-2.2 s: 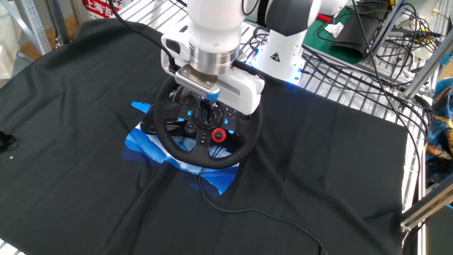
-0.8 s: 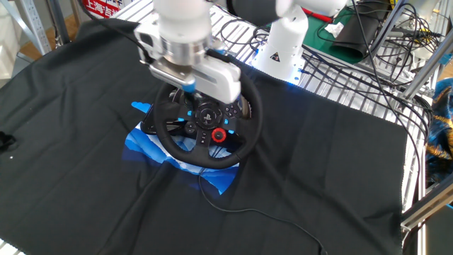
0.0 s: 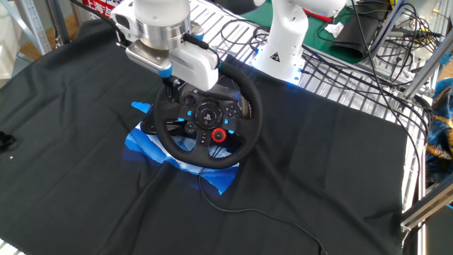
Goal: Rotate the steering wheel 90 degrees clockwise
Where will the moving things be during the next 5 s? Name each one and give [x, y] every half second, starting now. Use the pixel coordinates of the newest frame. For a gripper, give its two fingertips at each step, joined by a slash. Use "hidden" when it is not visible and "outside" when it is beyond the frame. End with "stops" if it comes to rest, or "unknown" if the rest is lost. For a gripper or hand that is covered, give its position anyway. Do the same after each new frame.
gripper: [173, 94]/[173, 94] [173, 95]/[173, 95] [172, 94]/[172, 94] [173, 94]/[173, 94] [174, 89]/[174, 89] [177, 82]/[177, 82] [173, 70]/[173, 70] [178, 68]/[178, 68] stops

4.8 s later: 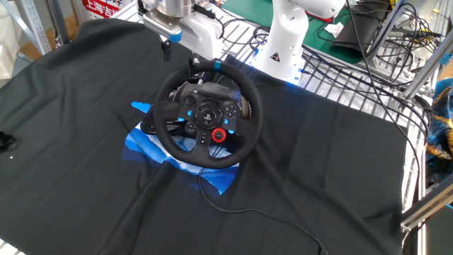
gripper: [181, 68]/[181, 68] [181, 68]/[181, 68] [168, 59]/[194, 76] [172, 58]/[192, 78] [176, 58]/[190, 79] [181, 61]/[187, 82] [185, 67]/[185, 88] [184, 72]/[183, 92] stops

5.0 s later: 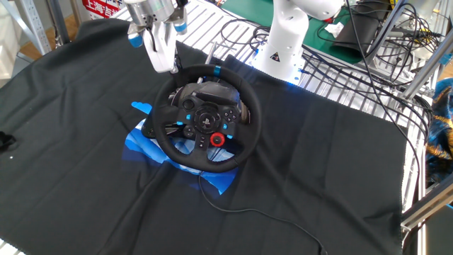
black steering wheel: [206, 118] [206, 118] [208, 114] [212, 108] [212, 108] [209, 108] stops
gripper: [183, 72]/[182, 91] [183, 72]/[182, 91] [183, 76]/[183, 83] [186, 70]/[186, 76] [186, 69]/[187, 75] [190, 64]/[190, 70] [190, 58]/[190, 64] [195, 57]/[195, 62] [199, 56]/[198, 61] [202, 56]/[202, 60] [202, 56]/[202, 60]

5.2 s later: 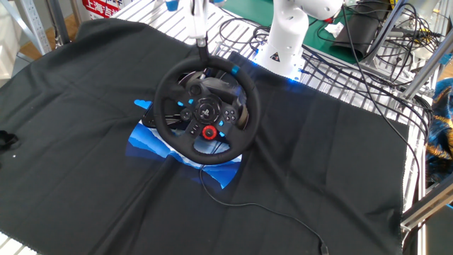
gripper: [205, 57]/[204, 61] [210, 56]/[209, 60] [213, 55]/[213, 59] [217, 57]/[217, 61] [219, 58]/[219, 61] [222, 58]/[222, 62] [224, 59]/[223, 62] stops

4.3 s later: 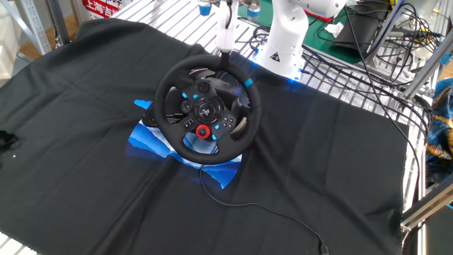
gripper: [226, 60]/[225, 64] [227, 59]/[227, 64] [226, 59]/[226, 64] [225, 59]/[224, 64] [224, 60]/[224, 65] [223, 60]/[223, 65] [223, 60]/[223, 65] [223, 60]/[223, 65] [223, 60]/[223, 65] [225, 57]/[223, 81] [224, 55]/[224, 80]

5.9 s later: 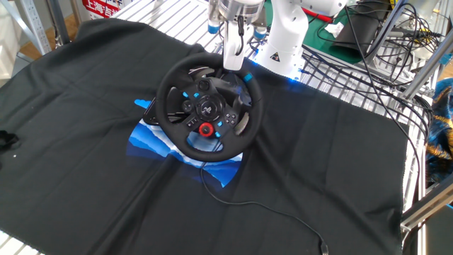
gripper: [225, 52]/[225, 77] [225, 52]/[225, 77] [225, 53]/[225, 77] [225, 61]/[224, 70] [224, 62]/[221, 70] stops

